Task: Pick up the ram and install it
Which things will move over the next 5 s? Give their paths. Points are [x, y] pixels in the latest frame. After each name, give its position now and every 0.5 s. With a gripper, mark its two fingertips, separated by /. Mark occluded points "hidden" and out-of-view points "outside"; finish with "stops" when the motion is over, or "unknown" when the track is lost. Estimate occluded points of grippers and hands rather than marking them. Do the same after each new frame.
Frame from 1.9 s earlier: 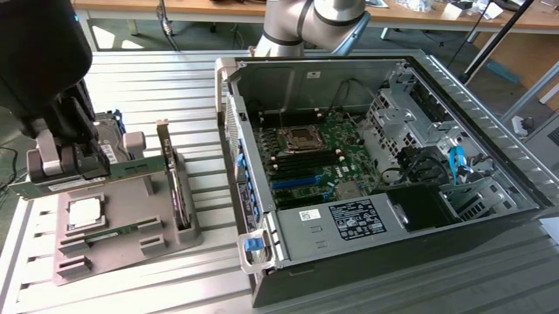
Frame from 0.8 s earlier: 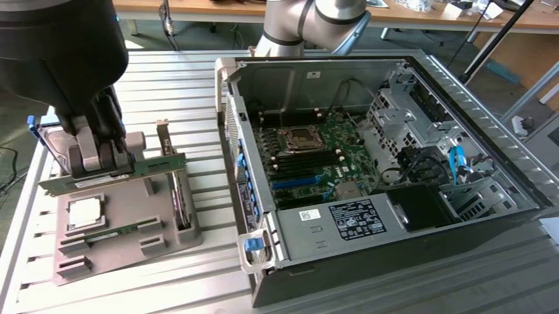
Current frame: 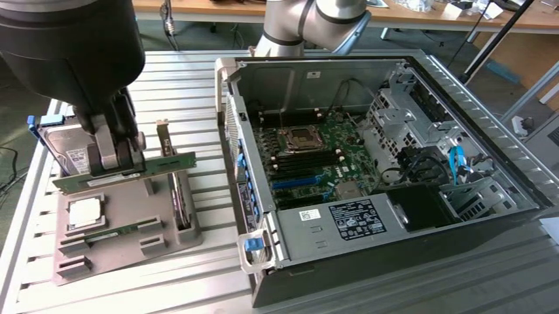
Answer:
green RAM stick: [125, 173] [130, 173] [137, 172] [147, 171] [157, 170] [167, 169] [177, 168] [186, 167] [196, 166] [205, 165] [216, 164]
black two-finger gripper: [120, 173]/[121, 167] [128, 172]/[130, 166] [137, 171]/[139, 165] [150, 170]/[151, 164] [162, 168]/[163, 162] [175, 166]/[175, 160] [188, 165]/[187, 158] [202, 163]/[200, 157] [214, 161]/[213, 155] [227, 159]/[225, 153] [241, 158]/[238, 152]

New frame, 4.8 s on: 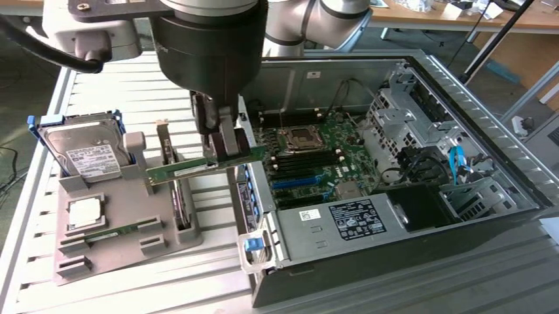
green RAM stick: [209, 165] [226, 163] [242, 162] [255, 160] [268, 159] [282, 157] [293, 156] [310, 154] [322, 152] [334, 151] [345, 149]
black two-finger gripper: [232, 159]/[230, 153] [255, 157]/[252, 150] [274, 155]/[271, 149] [290, 153]/[286, 147] [305, 152]/[300, 146] [321, 150]/[316, 144] [334, 148]/[329, 143] [354, 147]/[348, 141] [368, 144]/[363, 139] [382, 143]/[377, 138] [395, 142]/[390, 136]

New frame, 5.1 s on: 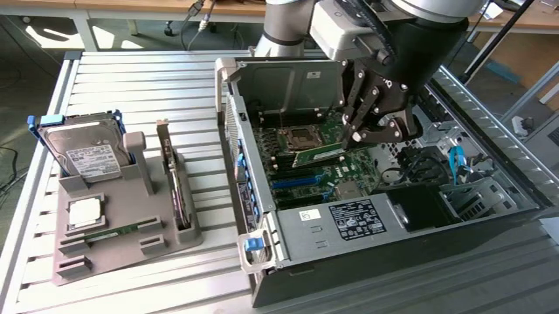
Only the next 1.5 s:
green RAM stick: [347, 149] [359, 148] [371, 146] [383, 145]
black two-finger gripper: [397, 141]/[392, 136] [412, 140]/[406, 135] [425, 139]/[419, 133] [438, 137]/[431, 132]

